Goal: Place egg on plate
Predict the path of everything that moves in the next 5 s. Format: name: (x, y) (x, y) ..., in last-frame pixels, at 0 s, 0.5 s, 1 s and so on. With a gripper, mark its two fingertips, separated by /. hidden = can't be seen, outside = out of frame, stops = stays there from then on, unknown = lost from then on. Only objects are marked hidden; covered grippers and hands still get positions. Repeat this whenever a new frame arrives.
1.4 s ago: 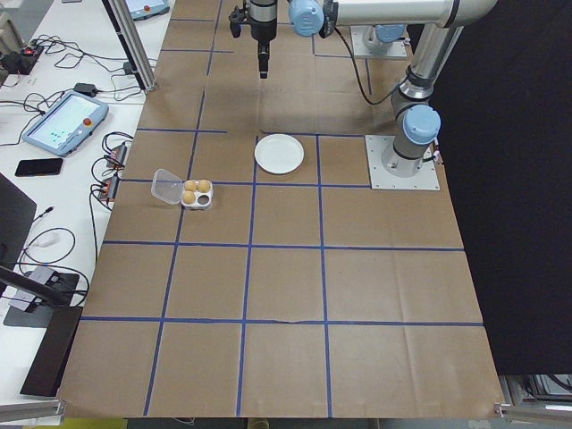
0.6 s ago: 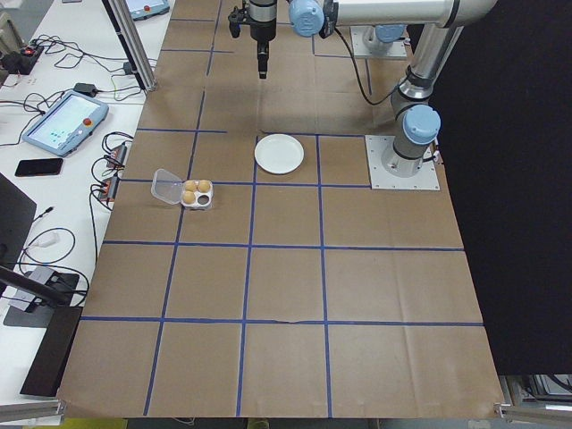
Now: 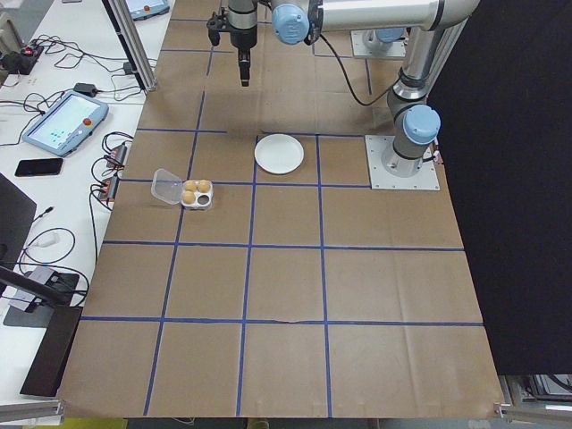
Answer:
robot's left gripper: (246, 86)/(246, 67) (214, 119)/(215, 97) (195, 154)/(199, 131) (197, 171)/(201, 148) (196, 188)/(201, 167) (202, 195)/(206, 175) (203, 196)/(207, 179) (202, 194)/(205, 180) (203, 194)/(206, 180) (204, 191)/(205, 183) (204, 187)/(204, 187)

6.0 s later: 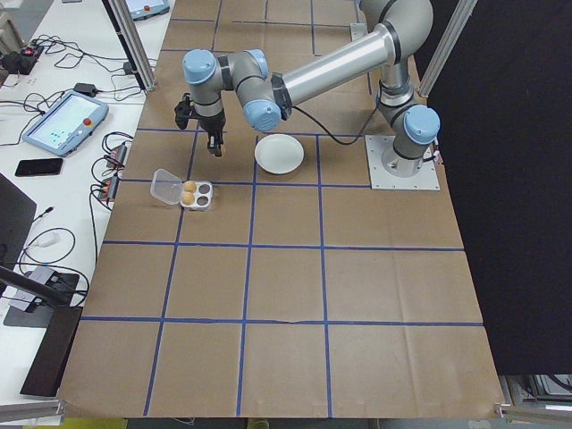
brown egg: (220, 149) (242, 149) (265, 149) (274, 152) (270, 158) (266, 163) stops
robot's left gripper: (219, 151)/(219, 151) (256, 132)/(256, 132) (275, 149)/(274, 141) (275, 155)/(274, 136) (266, 142)/(265, 124) (247, 135)/(247, 116) (207, 160)/(211, 139) (187, 183)/(202, 163) (176, 189)/(199, 173) (176, 187)/(202, 176) (172, 195)/(197, 185)

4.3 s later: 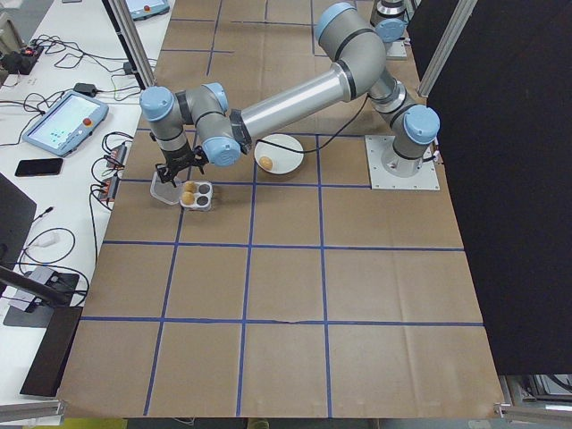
brown egg: (189, 198) (189, 198) (189, 198) (189, 198) (189, 198) (189, 198) (191, 192) (194, 184) (198, 176) (225, 153) (254, 136)
robot's left gripper: (176, 185)/(202, 173) (172, 193)/(198, 183) (172, 198)/(197, 188) (175, 199)/(198, 190) (179, 200)/(199, 192) (182, 201)/(197, 194) (184, 200)/(195, 196) (181, 198)/(191, 194) (185, 183)/(195, 179) (220, 156)/(227, 150) (259, 133)/(262, 128)

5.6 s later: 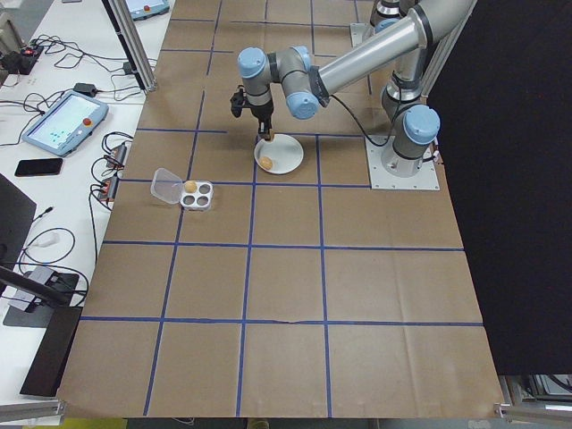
brown egg: (269, 136) (267, 140) (265, 145) (263, 149) stops
robot's left gripper: (269, 139)/(269, 133) (267, 151)/(268, 134) (267, 150)/(269, 132) (250, 140)/(252, 121) (225, 138)/(228, 118) (181, 162)/(185, 141) (172, 186)/(178, 165) (186, 196)/(193, 175) (187, 196)/(192, 180) (189, 193)/(192, 184) (190, 190)/(191, 187)

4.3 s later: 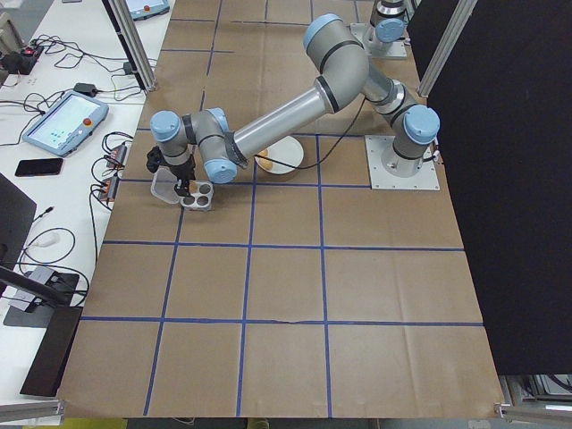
brown egg: (190, 187) (192, 179) (194, 172) (211, 160) (246, 144) (271, 133) (270, 138) stops
robot's left gripper: (188, 194)/(192, 183) (191, 191)/(192, 186) (191, 183)/(191, 181) (206, 160)/(206, 158) (253, 136)/(253, 135) (277, 134)/(276, 132) (278, 147)/(276, 134) (274, 147)/(272, 129) (264, 129)/(262, 111) (268, 98)/(265, 80) (273, 79)/(270, 62)

